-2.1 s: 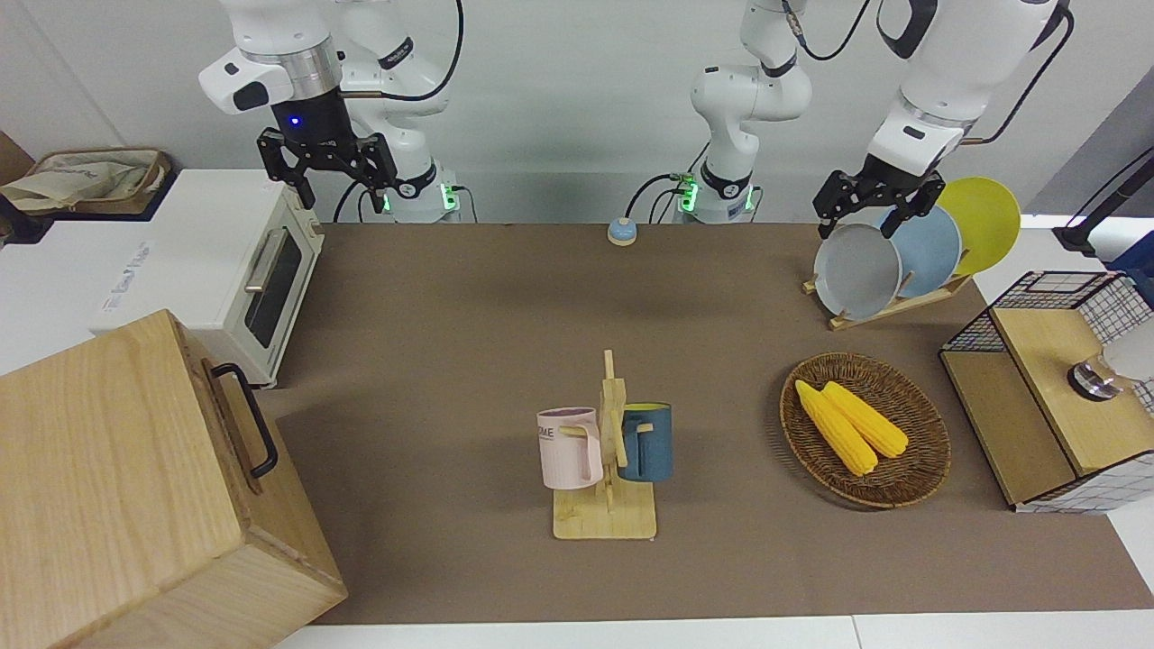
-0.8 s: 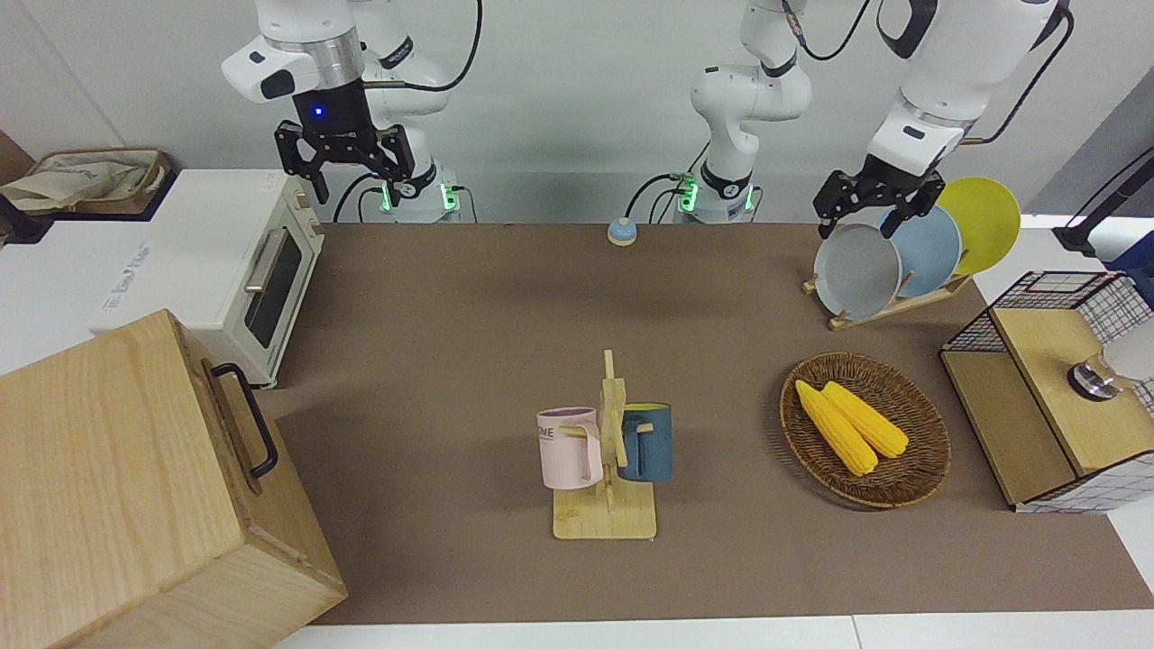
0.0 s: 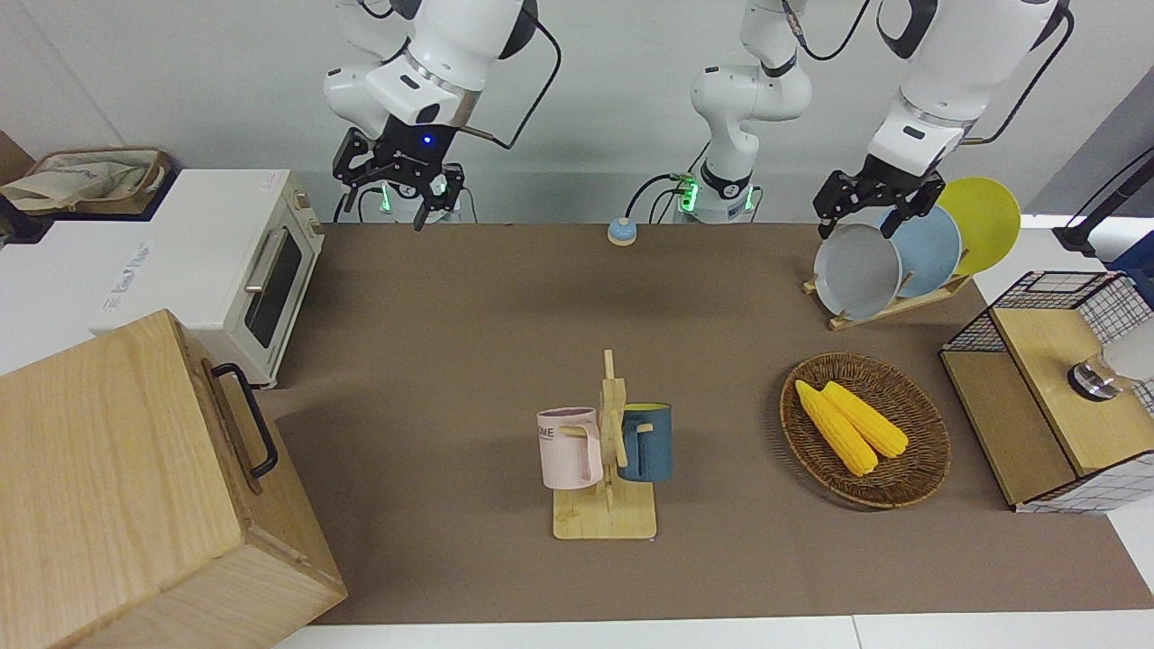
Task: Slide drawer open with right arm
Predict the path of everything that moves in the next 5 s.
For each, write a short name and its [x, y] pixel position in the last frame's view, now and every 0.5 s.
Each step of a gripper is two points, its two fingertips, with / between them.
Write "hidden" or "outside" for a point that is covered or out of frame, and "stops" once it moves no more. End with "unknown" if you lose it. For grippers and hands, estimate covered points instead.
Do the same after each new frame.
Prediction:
wooden drawer with black handle: [184, 472] [184, 472] [184, 472] [184, 472] [184, 472] [184, 472] [184, 472] [184, 472] [184, 472] [188, 470] [209, 460]
robot's right gripper: [349, 208]/[414, 225] [358, 224]/[413, 251] [369, 264]/[405, 296] [384, 286]/[407, 321] [366, 305]/[387, 342] [330, 342]/[354, 377] [268, 376]/[296, 410] [236, 392]/[264, 422] [229, 400]/[251, 422] [236, 412]/[243, 419] [267, 398]/[274, 405]

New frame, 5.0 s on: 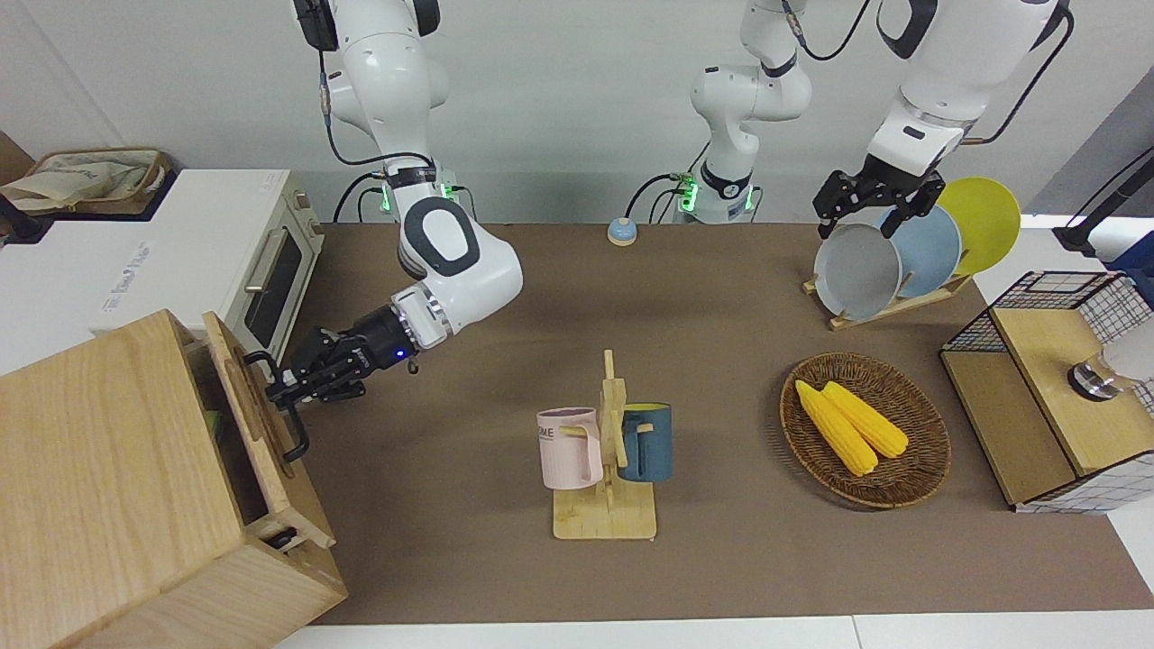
wooden drawer with black handle: [209, 460] [266, 428] [302, 408] [329, 394] stops
small green box: hidden [267, 404] [319, 378] [357, 358] [363, 356] stops
robot's right gripper: [267, 398]/[274, 405] [338, 364]/[344, 371] [401, 332]/[406, 339] [434, 314]/[439, 321] [439, 311]/[444, 318] [454, 285]/[470, 309] [455, 271]/[481, 311] [469, 271]/[498, 307] [476, 260]/[519, 286] [428, 248]/[489, 266] [373, 219]/[444, 224]

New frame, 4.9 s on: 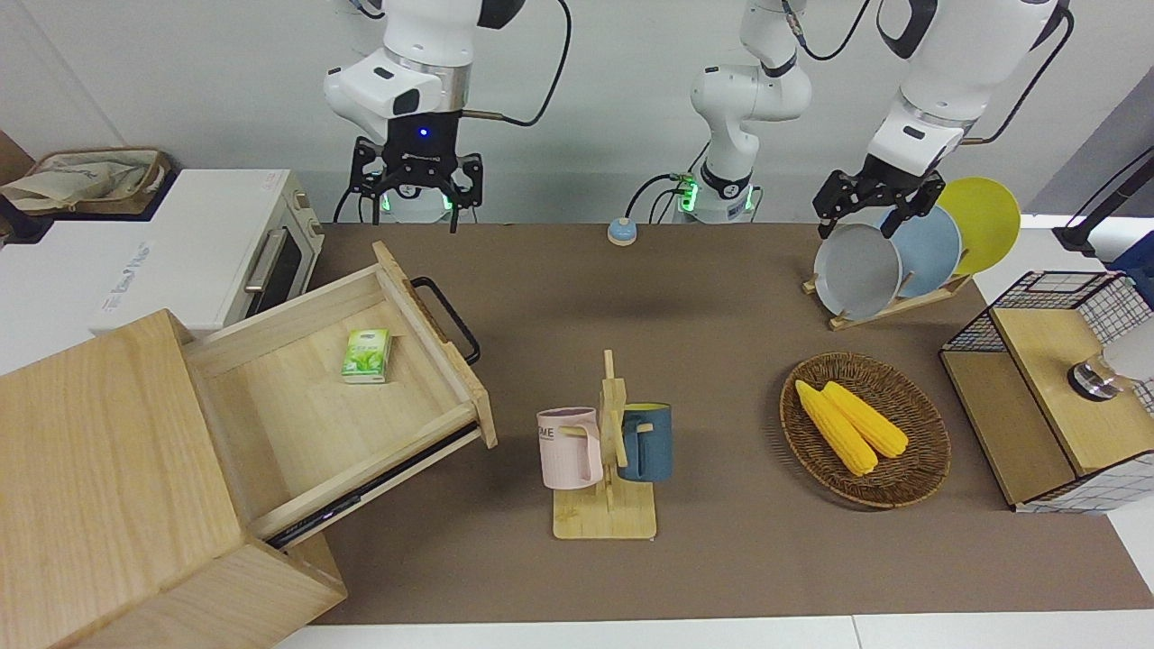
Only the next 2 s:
robot's right gripper: [379, 221]/[449, 228] [333, 214]/[403, 212] [314, 219]/[380, 213] stops

